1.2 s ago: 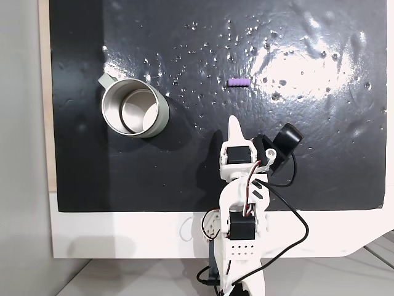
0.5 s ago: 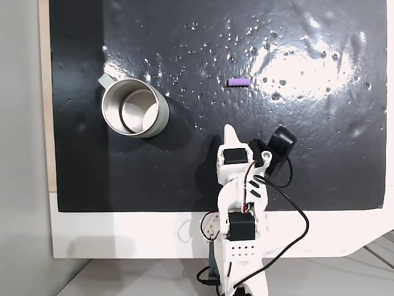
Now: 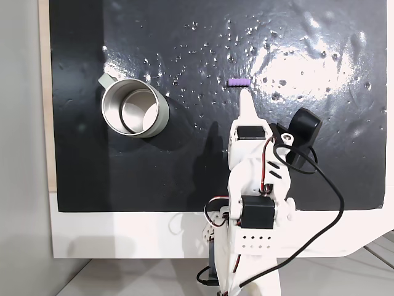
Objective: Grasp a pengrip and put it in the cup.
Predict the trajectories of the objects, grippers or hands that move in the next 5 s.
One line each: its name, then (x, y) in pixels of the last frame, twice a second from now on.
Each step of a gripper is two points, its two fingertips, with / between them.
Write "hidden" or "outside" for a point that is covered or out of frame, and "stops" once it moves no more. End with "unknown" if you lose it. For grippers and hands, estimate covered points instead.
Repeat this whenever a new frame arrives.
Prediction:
gripper: (245, 115)/(248, 93) (248, 104)/(251, 72) (250, 93)/(254, 61) (251, 88)/(254, 59) (242, 92)/(243, 66) (240, 99)/(239, 76) (240, 97)/(240, 96) (242, 93)/(242, 92) (249, 94)/(249, 93) (220, 83)/(220, 81) (154, 104)/(154, 103)

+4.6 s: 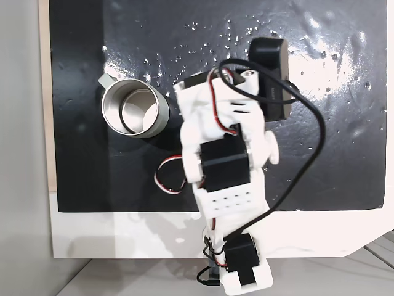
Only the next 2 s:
gripper: (203, 86)/(203, 85) (153, 105)/(152, 104) (127, 105)/(127, 104) (127, 105)/(94, 67) (127, 106)/(84, 58)

